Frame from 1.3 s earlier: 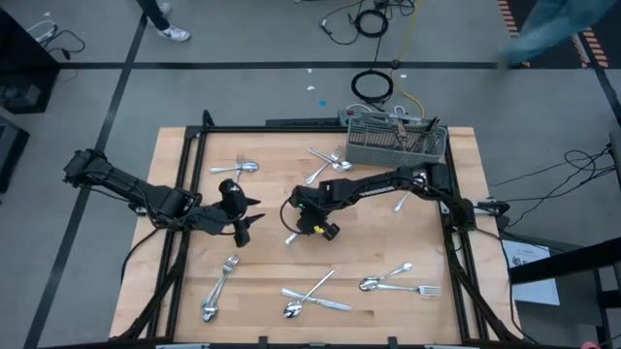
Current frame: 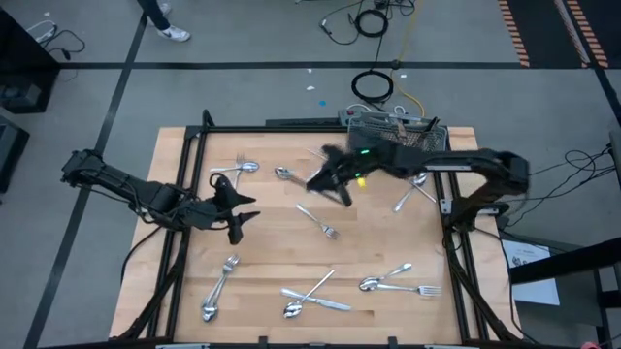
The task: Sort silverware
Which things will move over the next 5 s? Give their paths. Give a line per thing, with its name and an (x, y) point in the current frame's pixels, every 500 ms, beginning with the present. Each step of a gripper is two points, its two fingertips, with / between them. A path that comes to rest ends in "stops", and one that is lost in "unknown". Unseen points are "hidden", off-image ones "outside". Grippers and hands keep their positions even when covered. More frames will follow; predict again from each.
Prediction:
silver table knife: (318, 191) (339, 168) (359, 145) (377, 128) (385, 139) (392, 144) (399, 150) (407, 163) (409, 171) (408, 166) (406, 154)
robot's left gripper: (256, 199)/(261, 211) (255, 192)/(260, 203) (255, 191)/(260, 203) (256, 193)/(261, 205) (255, 191)/(260, 202) (254, 184)/(261, 194) (252, 174)/(260, 182) (251, 165)/(259, 171) (250, 159)/(259, 163) (252, 155)/(260, 158) (253, 155)/(261, 157)
robot's right gripper: (307, 187)/(306, 185) (352, 132)/(352, 132) (359, 125)/(359, 125) (380, 122)/(379, 123) (391, 131)/(390, 132) (381, 144)/(380, 145) (396, 143)/(395, 144) (400, 150)/(399, 151) (419, 142)/(417, 143) (412, 142)/(409, 144) (412, 141)/(409, 143)

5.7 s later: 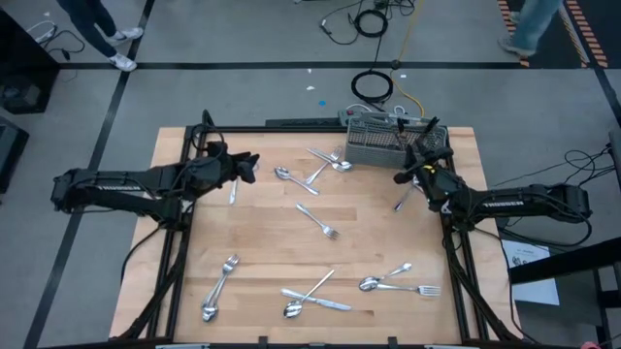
robot's left gripper: (251, 152)/(259, 154) (251, 151)/(259, 152) (256, 157)/(264, 162) (267, 183)/(271, 192) (261, 215)/(262, 226) (267, 215)/(267, 228) (293, 218)/(291, 232) (300, 210)/(299, 224) stops
robot's right gripper: (415, 139)/(407, 144) (410, 131)/(399, 139) (384, 110)/(379, 115) (334, 145)/(333, 132) (317, 215)/(314, 200) (364, 273)/(363, 258) (393, 296)/(394, 280) (407, 295)/(407, 282) (416, 299)/(425, 291) (404, 294)/(416, 294) (400, 292)/(407, 283)

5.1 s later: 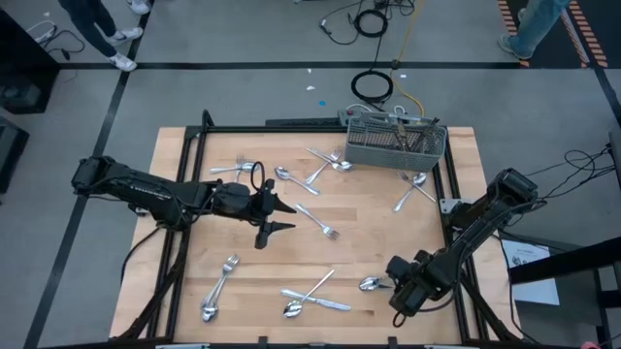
large silver fork: (408, 289) (408, 289) (408, 289) (408, 289) (388, 286) (361, 229) (358, 176) (365, 141) (372, 129) hidden hidden
robot's left gripper: (297, 212)/(296, 226) (297, 212)/(296, 226) (297, 210)/(297, 223) (297, 209)/(297, 222) (297, 209)/(297, 222) (298, 209)/(298, 222) (298, 209)/(298, 221) (297, 193)/(300, 203) (296, 184)/(300, 193) stops
robot's right gripper: (401, 291)/(407, 281) (403, 291)/(406, 280) (406, 291)/(406, 289) (409, 296)/(409, 295) (384, 288)/(384, 288) (353, 230)/(353, 230) (358, 170)/(358, 170) (368, 141)/(368, 141) (376, 119)/(376, 119) (383, 111)/(383, 111) (379, 119)/(379, 119)

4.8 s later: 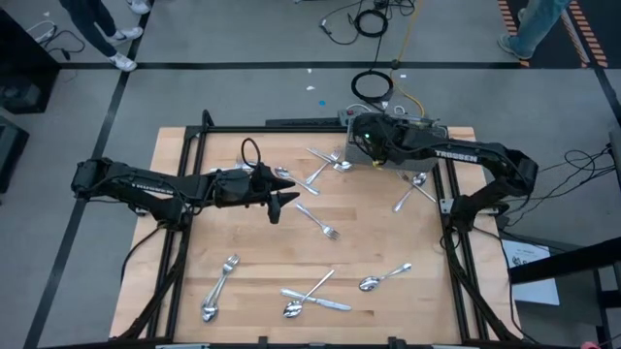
robot's left gripper: (296, 183)/(300, 193) (296, 183)/(300, 193) (296, 183)/(300, 193) (296, 184)/(300, 195) (297, 184)/(301, 194) (297, 192)/(298, 203) (282, 193)/(283, 205) (278, 201)/(277, 213) stops
robot's right gripper: (381, 117)/(381, 117) (380, 126)/(380, 126) (373, 134)/(372, 134) (374, 132)/(369, 131) (366, 104)/(361, 100) (331, 140)/(335, 133) (305, 203)/(309, 198) (311, 221)/(315, 214) (313, 226)/(317, 219) (322, 225)/(322, 224) (325, 225)/(326, 225)

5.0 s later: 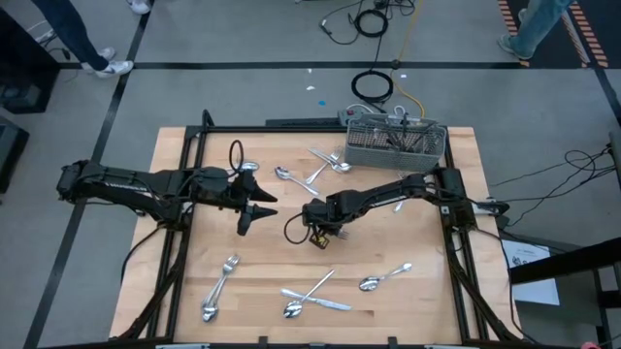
small silver fork: (325, 224) (340, 185) (353, 148) (358, 131) (360, 126) hidden hidden hidden hidden hidden hidden
robot's left gripper: (277, 200)/(278, 212) (275, 193)/(277, 204) (278, 184)/(282, 195) (285, 185)/(290, 194) (285, 180)/(291, 188) (284, 175)/(290, 183) (285, 176)/(291, 184) stops
robot's right gripper: (325, 225)/(326, 225) (337, 195)/(337, 195) (359, 148)/(359, 148) (373, 115)/(373, 115) (387, 105)/(387, 105) (391, 121)/(391, 121) (386, 122)/(386, 122) (384, 130)/(383, 130) (382, 132)/(380, 131) (384, 125)/(377, 120) (381, 102)/(376, 96)

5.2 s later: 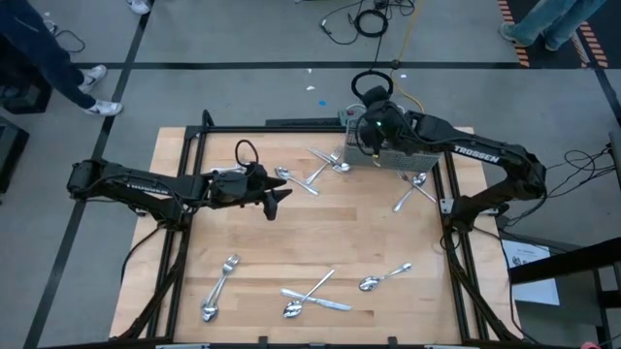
robot's left gripper: (287, 182)/(292, 190) (289, 187)/(293, 196) (285, 208)/(287, 219) (272, 234)/(275, 244) (250, 264)/(256, 272) (224, 281)/(232, 289) (215, 274)/(225, 281) (218, 274)/(227, 281) (220, 275)/(229, 282) (222, 276)/(227, 280) (223, 277)/(224, 278)
robot's right gripper: (379, 110)/(375, 103) (333, 163)/(336, 155) (319, 216)/(323, 210) (316, 238)/(320, 231) (320, 250)/(321, 241) (320, 251)/(321, 242) (319, 246)/(320, 237) stops

